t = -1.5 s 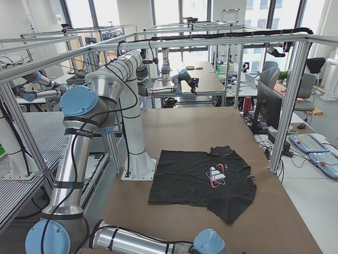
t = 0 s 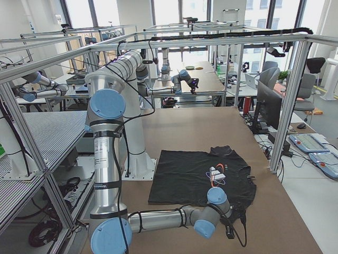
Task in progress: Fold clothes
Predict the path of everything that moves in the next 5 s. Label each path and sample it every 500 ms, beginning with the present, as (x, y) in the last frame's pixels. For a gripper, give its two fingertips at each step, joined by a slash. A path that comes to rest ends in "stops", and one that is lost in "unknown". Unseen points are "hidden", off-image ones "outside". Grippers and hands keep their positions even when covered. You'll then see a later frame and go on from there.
left gripper: (229, 239)/(234, 238) (228, 234)/(233, 233) (228, 229)/(232, 229) (227, 227)/(231, 227) (227, 220)/(230, 220) (226, 210)/(229, 209) (225, 199)/(228, 199) (225, 192)/(227, 191) (225, 186)/(227, 186) (223, 184)/(225, 184) (221, 185)/(224, 184)

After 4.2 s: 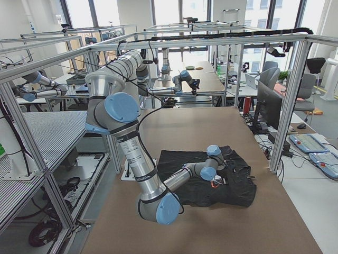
left gripper: (224, 185)/(227, 184) (222, 184)/(225, 184) (220, 186)/(224, 185) (217, 187)/(222, 186) (213, 187)/(218, 186) (212, 186)/(217, 185) (210, 186)/(216, 184) (209, 186)/(214, 184) (207, 186)/(213, 184) stops
right gripper: (194, 95)/(197, 95) (194, 96)/(197, 96) (198, 99)/(201, 99) (207, 107)/(210, 107) (221, 122)/(223, 122) (222, 136)/(224, 135) (224, 146)/(225, 145) (225, 146)/(227, 145) (227, 147)/(228, 146) (227, 147)/(228, 146) (224, 144)/(225, 144)

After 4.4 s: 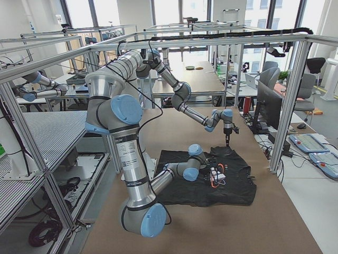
left gripper: (206, 185)/(211, 184) (206, 185)/(211, 183) (205, 185)/(210, 183) (204, 185)/(209, 183) (204, 187)/(209, 185) (204, 188)/(208, 186) (202, 187)/(207, 186) (201, 187)/(206, 185) (200, 186)/(205, 185) (200, 186)/(205, 185) (187, 188)/(192, 188)
right gripper: (227, 147)/(228, 147) (225, 145)/(226, 144) (222, 142)/(223, 142) (220, 140)/(221, 140) (219, 146)/(220, 146) (219, 151)/(220, 151) (221, 154)/(223, 154) (223, 158)/(225, 157) (222, 159)/(224, 159) (214, 158)/(216, 157) (201, 153)/(204, 152)

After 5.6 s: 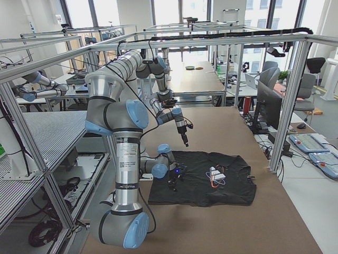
left gripper: (171, 190)/(176, 191) (153, 196)/(158, 198) (142, 201)/(146, 202) (143, 201)/(147, 203) (146, 199)/(149, 200) (149, 196)/(151, 197) (149, 192)/(151, 192) stops
right gripper: (186, 147)/(189, 146) (185, 148)/(187, 147) (183, 148)/(185, 147) (183, 148)/(185, 148) (183, 148)/(185, 148) (180, 149)/(182, 148) (167, 150)/(169, 149) (164, 151)/(166, 150) (162, 151)/(164, 150) stops

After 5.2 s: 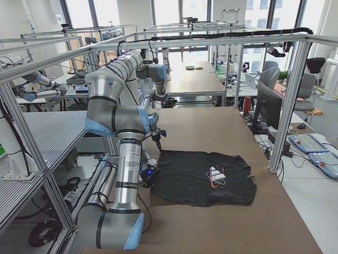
black printed T-shirt: (202, 178) (205, 178) (207, 177) (211, 177) (215, 176) (217, 175) (220, 175) (221, 176) stops
left gripper: (149, 189)/(152, 190) (161, 187)/(163, 187) (172, 185)/(174, 185) (184, 182)/(186, 182) (199, 182)/(202, 182) (215, 184)/(217, 184) (231, 187)/(233, 186) (238, 196)/(240, 195) (226, 196)/(230, 194) (214, 196)/(219, 193) (208, 199)/(212, 197)
right gripper: (160, 152)/(162, 151) (170, 145)/(172, 145) (181, 139)/(183, 138) (191, 133)/(193, 132) (201, 132)/(203, 131) (210, 134)/(211, 133) (218, 136)/(220, 135) (226, 144)/(228, 143) (227, 145)/(230, 143) (229, 146)/(231, 144) (230, 146)/(232, 144)

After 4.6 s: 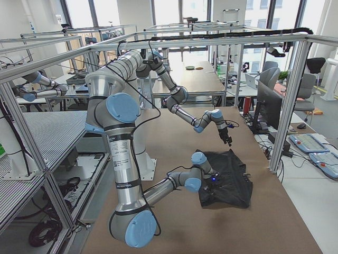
black printed T-shirt: (222, 178) (222, 178) (222, 178) (222, 178) (221, 178) (220, 177) (203, 179) (197, 180) (193, 181) stops
left gripper: (211, 196)/(215, 193) (206, 200)/(210, 198) (202, 205)/(205, 203) (199, 205)/(202, 203) (196, 201)/(199, 200) (193, 198)/(196, 197) (176, 188)/(178, 187) (166, 188)/(169, 186) (160, 191)/(163, 189) (161, 191)/(164, 189) (166, 190)/(170, 188)
right gripper: (229, 147)/(232, 144) (230, 146)/(233, 144) (231, 146)/(233, 143) (231, 147)/(233, 144) (230, 147)/(233, 145) (230, 148)/(232, 145) (230, 148)/(232, 146) (229, 148)/(231, 146) (227, 148)/(230, 146) (219, 149)/(222, 147) (209, 151)/(212, 149)

